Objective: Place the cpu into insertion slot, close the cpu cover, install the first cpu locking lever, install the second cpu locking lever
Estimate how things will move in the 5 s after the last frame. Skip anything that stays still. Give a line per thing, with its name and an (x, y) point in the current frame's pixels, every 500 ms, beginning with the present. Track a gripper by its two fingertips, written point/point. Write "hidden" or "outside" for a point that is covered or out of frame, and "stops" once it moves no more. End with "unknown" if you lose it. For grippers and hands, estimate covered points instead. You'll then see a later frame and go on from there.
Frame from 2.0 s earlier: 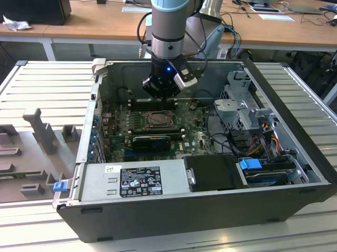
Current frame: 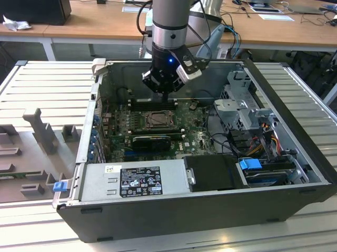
gripper: (164, 102)/(164, 102) (165, 105)/(165, 105) (165, 107)/(165, 107) (165, 110)/(165, 110) (165, 114)/(165, 114) (165, 117)/(165, 117) (165, 121)/(165, 121) (163, 121)/(163, 121) (157, 123)/(156, 123) (155, 125)/(154, 125) (153, 127)/(153, 127)

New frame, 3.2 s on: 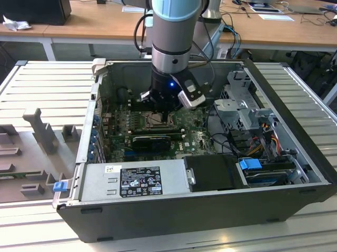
gripper: (164, 120)/(164, 120) (161, 122)/(160, 122) (155, 123)/(155, 123) (154, 126)/(154, 126) (152, 126)/(152, 126) (149, 127)/(149, 127) (146, 127)/(146, 127) stops

